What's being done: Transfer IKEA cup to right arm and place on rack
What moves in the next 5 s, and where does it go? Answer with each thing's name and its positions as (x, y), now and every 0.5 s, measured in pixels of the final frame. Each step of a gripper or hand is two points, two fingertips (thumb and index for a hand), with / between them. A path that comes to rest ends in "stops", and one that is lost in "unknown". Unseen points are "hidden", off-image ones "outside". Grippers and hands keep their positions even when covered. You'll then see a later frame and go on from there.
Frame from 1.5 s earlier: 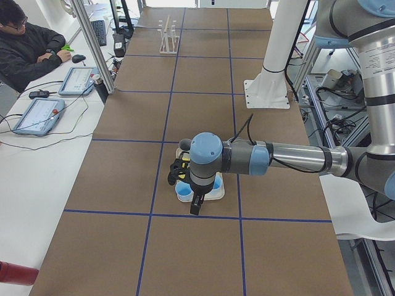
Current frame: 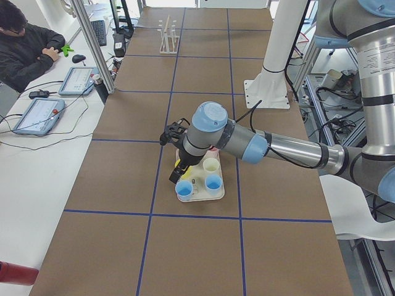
light blue cup: (184, 191) (184, 191) (184, 191) (184, 191) (184, 191) (184, 191) (184, 191) (184, 190) (183, 189) (177, 177) (171, 166)
hand on the left: (53, 49)/(59, 56) (53, 49)/(58, 55) (53, 48)/(58, 54) (52, 47)/(58, 53) (49, 48)/(55, 54) (46, 49)/(51, 56) (43, 51)/(48, 57) stops
hand on the right: (45, 50)/(43, 53) (47, 51)/(45, 55) (49, 52)/(47, 56) (51, 52)/(50, 58) (49, 54)/(48, 60) (47, 56)/(45, 63) (44, 58)/(43, 65) stops
robot's left gripper: (176, 182)/(189, 165) (152, 165)/(169, 151) (145, 156)/(162, 143) (149, 167)/(165, 154) (158, 185)/(173, 170) (166, 199)/(180, 186) (172, 199)/(185, 186) (177, 198)/(184, 191) (178, 197)/(183, 193) (179, 191)/(179, 191) (167, 179)/(167, 178)
robot's right gripper: (207, 2)/outside outside (201, 1)/outside (203, 14)/(198, 13) (202, 32)/(197, 30) (204, 37)/(199, 35) (204, 37)/(199, 35) (204, 37)/(199, 35) (203, 37)/(198, 35) (203, 36)/(198, 35) (199, 39)/(193, 37)

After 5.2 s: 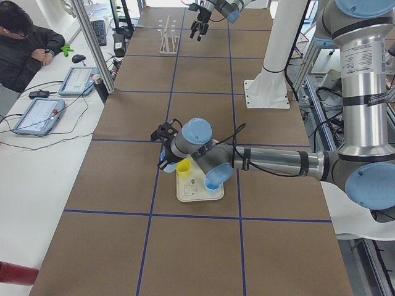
light blue cup: (169, 162) (183, 116) (193, 87) (200, 70) (207, 53) (207, 52) (206, 55) (204, 58) (205, 57) (207, 57) (198, 55)
hand on the left: (43, 51)/(48, 56) (43, 51)/(48, 56) (41, 50)/(47, 57) (39, 49)/(45, 57) (37, 48)/(44, 58) (33, 46)/(36, 55) (28, 43)/(28, 50) (23, 41)/(19, 46) (32, 45)/(32, 51) (42, 50)/(47, 56) (42, 50)/(47, 56)
robot's left gripper: (164, 164)/(164, 164) (179, 118)/(179, 118) (194, 82)/(194, 82) (205, 60)/(205, 59) (209, 56)/(209, 56) (208, 58)/(208, 58) (207, 63)/(207, 63) (206, 65)/(206, 65) (207, 66)/(207, 65) (207, 66)/(208, 59) (201, 76)/(204, 59)
robot's right gripper: (198, 41)/(192, 39) (206, 47)/(196, 46) (212, 55)/(200, 53) (216, 63)/(203, 61) (216, 63)/(203, 61) (217, 63)/(204, 61) (217, 63)/(204, 60) (216, 62)/(203, 60) (215, 63)/(204, 61) stops

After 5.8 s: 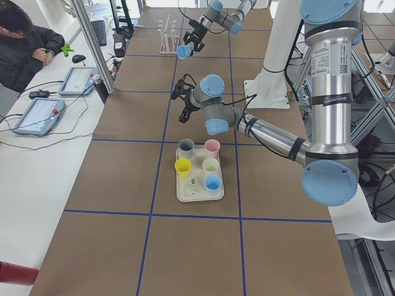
light blue cup: (184, 52) (172, 33) (160, 14) (157, 10) (157, 11) (158, 14) (159, 18) (160, 23) (160, 24) (161, 25) (161, 28)
robot's left gripper: (181, 118)/(188, 102) (177, 129)/(186, 114) stops
robot's right gripper: (191, 56)/(184, 50) (177, 34)/(170, 27) (165, 13)/(157, 9) (160, 7)/(152, 6) (161, 9)/(153, 8) (162, 13)/(154, 12) (163, 16)/(155, 16) (164, 19)/(156, 19) (165, 21)/(157, 21) (165, 22)/(157, 21) (165, 21)/(154, 19)

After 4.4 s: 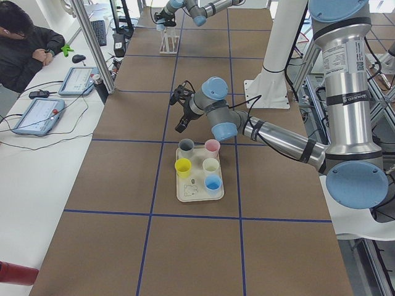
yellow cup: (183, 168) (183, 168) (183, 168) (183, 168) (183, 168) (183, 168) (183, 168) (182, 163) (181, 155) (180, 147) (184, 92)
robot's left gripper: (177, 129)/(186, 114) (177, 128)/(186, 113) (177, 128)/(186, 114) (179, 133)/(187, 118) (180, 146)/(188, 132) (178, 166)/(186, 152) (177, 177)/(184, 163) (176, 176)/(180, 171) (178, 172)/(178, 171) (176, 151)/(176, 150) (181, 101)/(181, 101)
robot's right gripper: (165, 22)/(157, 21) (166, 21)/(155, 20) (166, 24)/(155, 20) (176, 38)/(165, 30) (186, 46)/(176, 39) (191, 48)/(181, 41) (193, 50)/(182, 43) (193, 51)/(183, 44) (195, 53)/(184, 46) (196, 59)/(186, 51) (198, 68)/(186, 62)

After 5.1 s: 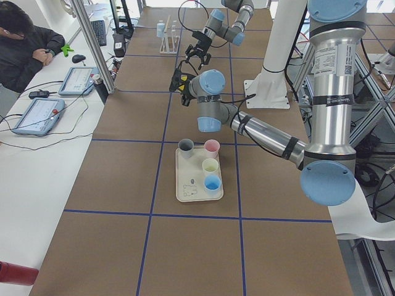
yellow cup: (185, 84) (190, 69) (196, 54) (197, 53) (198, 55) (200, 58) (201, 60) (202, 60) (202, 61) (202, 60) (195, 58)
robot's left gripper: (182, 95)/(183, 95) (191, 69)/(191, 68) (195, 64)/(195, 63) (196, 63)/(196, 63) (198, 63)/(198, 62) (200, 66)/(200, 65) (201, 69)/(201, 69) (201, 71)/(201, 70) (202, 70)/(202, 70) (202, 70)/(202, 68) (198, 76)/(200, 62)
robot's right gripper: (199, 69)/(187, 63) (203, 72)/(190, 67) (206, 71)/(193, 66) (210, 70)/(196, 66) (211, 71)/(197, 66) (212, 70)/(198, 66) (213, 70)/(199, 65) (212, 68)/(199, 64) (211, 69)/(198, 64) (209, 69)/(199, 65) (207, 67)/(197, 63)

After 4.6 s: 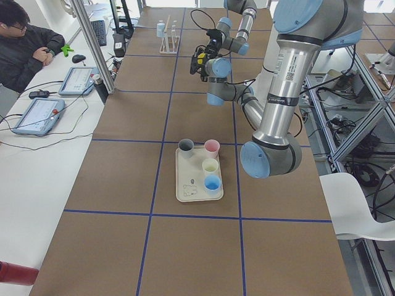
yellow cup: (202, 59) (193, 58) (184, 57) (174, 44) (164, 27) (154, 10) (153, 11) (154, 13) (155, 16) (157, 21) (158, 23)
robot's left gripper: (201, 71)/(202, 66) (195, 80)/(198, 64) (188, 88)/(193, 73) (182, 101)/(189, 89) (179, 112)/(189, 100) (180, 112)/(190, 100) stops
robot's right gripper: (209, 68)/(199, 65) (205, 67)/(195, 63) (192, 65)/(183, 60) (177, 47)/(169, 40) (164, 22)/(155, 17) (157, 9)/(149, 5) (155, 10)/(147, 7) (155, 13)/(147, 11) (159, 16)/(151, 14) (161, 19)/(153, 19) (162, 22)/(154, 21)

